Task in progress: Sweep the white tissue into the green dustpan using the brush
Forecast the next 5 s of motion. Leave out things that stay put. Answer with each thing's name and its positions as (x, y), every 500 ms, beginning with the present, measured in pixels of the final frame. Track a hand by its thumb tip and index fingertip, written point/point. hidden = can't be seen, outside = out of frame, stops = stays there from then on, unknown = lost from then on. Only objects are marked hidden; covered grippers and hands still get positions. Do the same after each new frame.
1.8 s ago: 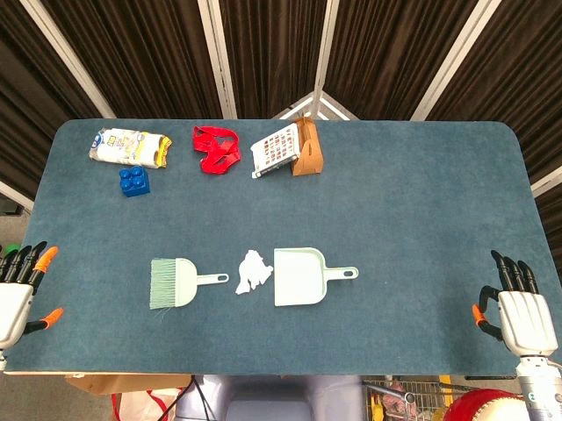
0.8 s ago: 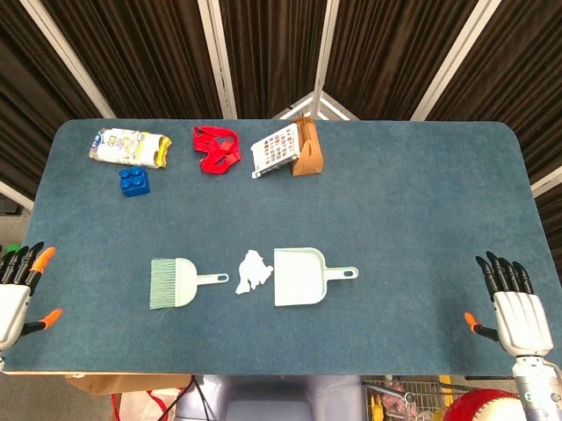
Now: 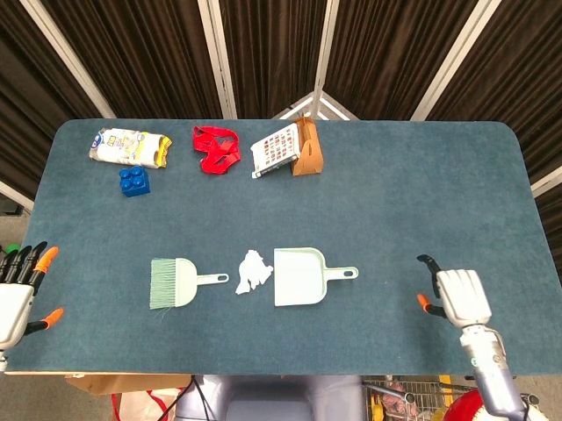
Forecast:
green dustpan: (306, 276) (306, 276) (306, 276) (305, 277) (303, 276) (303, 276) (303, 276) (304, 276) (307, 273) (314, 263) (315, 263)
left robot hand: (62, 310)/(57, 248) (64, 309)/(59, 248) (65, 308)/(61, 247) (66, 307)/(61, 246) (66, 307)/(61, 246) (66, 307)/(61, 246) (66, 307)/(61, 246) (70, 306)/(68, 244) (98, 281)/(104, 240) (142, 276)/(148, 249) (174, 282)/(179, 260)
right robot hand: (419, 296)/(419, 258) (389, 292)/(388, 265) (367, 289)/(365, 269) (357, 285)/(354, 267) (349, 286)/(347, 268) (339, 284)/(337, 267) (339, 283)/(336, 267) (339, 280)/(336, 265) (342, 275)/(338, 261) (349, 269)/(346, 256) (350, 267)/(347, 254)

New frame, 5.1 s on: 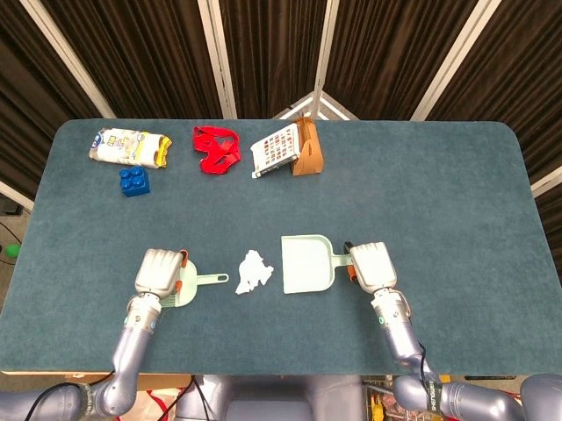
small green brush: (183, 282) (183, 282) (183, 282) (182, 282) (208, 272) (231, 271) (252, 271) (268, 272) (283, 271) (282, 265) (266, 254)
crumpled white tissue: (253, 272) (253, 272) (253, 272) (253, 272) (253, 272) (253, 272) hidden hidden hidden hidden (275, 276)
left robot hand: (180, 283)/(184, 262) (200, 289)/(203, 269) (205, 286)/(208, 272) (205, 286)/(207, 275) (226, 277)/(227, 265) (248, 278)/(248, 265) (270, 279)/(271, 266) (284, 280)/(286, 267) (300, 281)/(302, 267) (298, 274)/(299, 260) (280, 264)/(282, 249)

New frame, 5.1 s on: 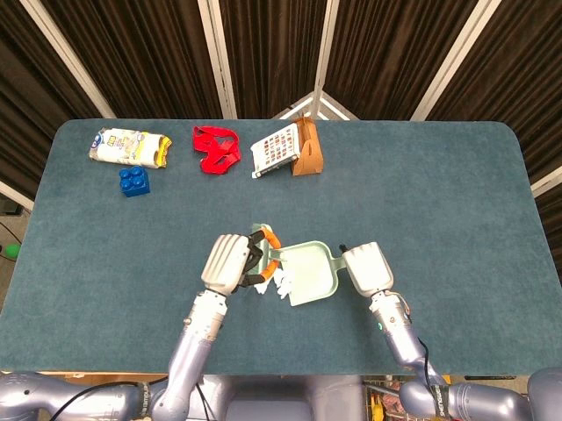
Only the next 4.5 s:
small green brush: (263, 252) (242, 259) (274, 269) (308, 269) (314, 251) (270, 226) (237, 216) (196, 225) (200, 261) (200, 261)
crumpled white tissue: (275, 276) (275, 275) (285, 276) (313, 275) (317, 275) (312, 277) stops
left robot hand: (276, 261)/(278, 246) (254, 268)/(257, 254) (288, 279)/(291, 266) (322, 281)/(325, 267) (320, 271)/(324, 256) (277, 245)/(282, 230) (243, 234)/(249, 219) (192, 240)/(211, 218) (181, 271)/(217, 224) (177, 274)/(206, 219)
right robot hand: (349, 269)/(344, 254) (348, 270)/(343, 255) (352, 269)/(348, 254) (356, 268)/(351, 252) (356, 268)/(351, 252) (356, 269)/(350, 251) (362, 268)/(350, 234) (372, 269)/(360, 229) (375, 271)/(362, 229) (380, 275)/(366, 230)

